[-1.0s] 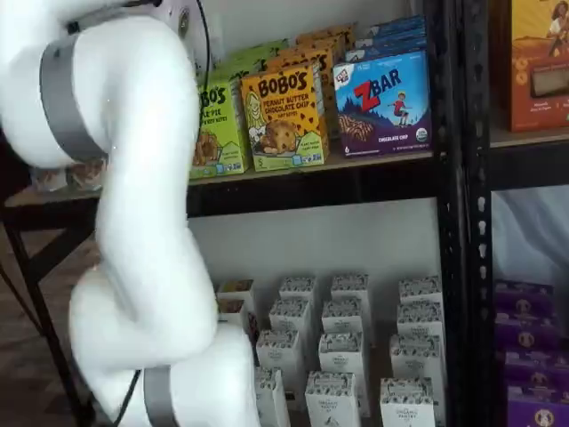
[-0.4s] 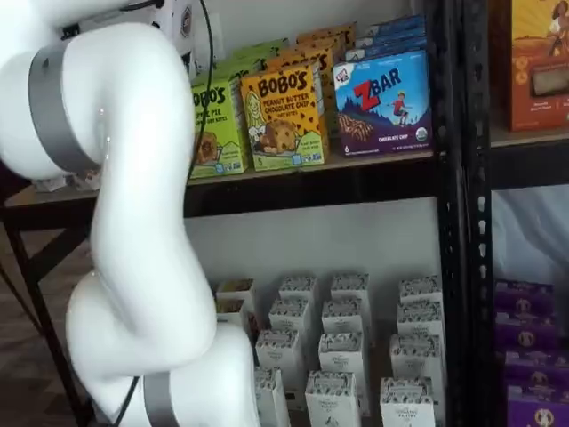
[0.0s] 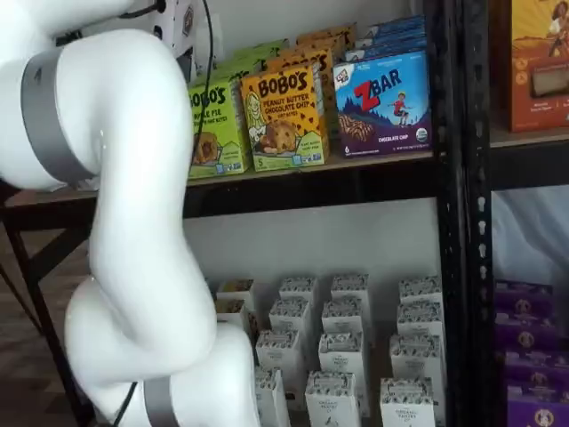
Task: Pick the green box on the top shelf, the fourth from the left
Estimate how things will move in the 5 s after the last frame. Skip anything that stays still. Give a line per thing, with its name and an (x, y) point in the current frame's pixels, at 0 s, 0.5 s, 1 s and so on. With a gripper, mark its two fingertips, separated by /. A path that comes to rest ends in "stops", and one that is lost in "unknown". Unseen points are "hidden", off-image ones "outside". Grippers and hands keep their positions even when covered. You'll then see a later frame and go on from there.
white gripper with black fingers: (165, 102)/(176, 78) (177, 97)/(187, 73) (193, 100)/(201, 75) (204, 106)/(209, 78) (201, 111)/(207, 84) (198, 116)/(204, 90) (197, 118)/(204, 93) (198, 116)/(204, 97) stops

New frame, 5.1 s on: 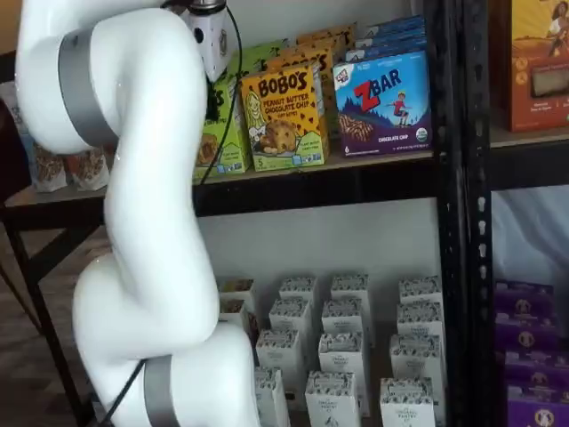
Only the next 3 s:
green Bobo's apple pie box: (212, 126) (212, 126) (211, 125) (209, 123) (208, 120) (207, 116) (204, 107)
white gripper with black fingers: (199, 112)/(204, 101) (199, 112)/(204, 101) (196, 109)/(201, 97) (194, 105)/(199, 94) (192, 101)/(197, 90) (192, 96)/(197, 85) (189, 86)/(195, 75)

